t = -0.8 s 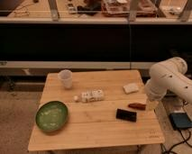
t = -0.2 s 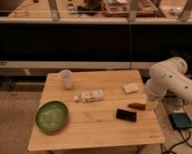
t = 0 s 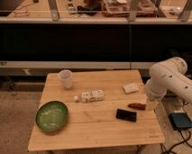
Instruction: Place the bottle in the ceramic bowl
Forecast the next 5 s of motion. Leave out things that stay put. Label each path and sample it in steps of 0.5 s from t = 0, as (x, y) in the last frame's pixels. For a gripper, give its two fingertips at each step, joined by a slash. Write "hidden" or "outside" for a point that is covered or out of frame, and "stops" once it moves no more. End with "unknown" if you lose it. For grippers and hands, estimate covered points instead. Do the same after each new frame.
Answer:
clear plastic bottle with white cap: (90, 96) (90, 96) (90, 96) (90, 96) (90, 96) (90, 96) (90, 96) (90, 96) (89, 96) (89, 88) (87, 75)
robot's right gripper: (148, 109)/(143, 91) (148, 109)/(143, 91) (148, 109)/(143, 91) (123, 88)/(122, 73) (106, 82)/(105, 68) (96, 90)/(94, 76) (91, 97)/(87, 84) (88, 102)/(85, 90) (88, 102)/(87, 94) (88, 87)/(88, 86) (83, 75)/(83, 74)

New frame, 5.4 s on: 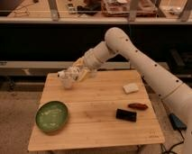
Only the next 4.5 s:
clear plastic bottle with white cap: (78, 73) (63, 83) (47, 105) (44, 110) (42, 115) (42, 119) (42, 119) (44, 117) (45, 115) (46, 116)
robot's right gripper: (76, 73)/(76, 72) (64, 82)/(63, 81) (47, 105)/(46, 104) (42, 110)/(41, 109) (40, 117)/(39, 116) (40, 120)/(39, 119) (40, 121)/(39, 120) (44, 122)/(36, 115) (50, 120)/(35, 106) (50, 121)/(35, 107)

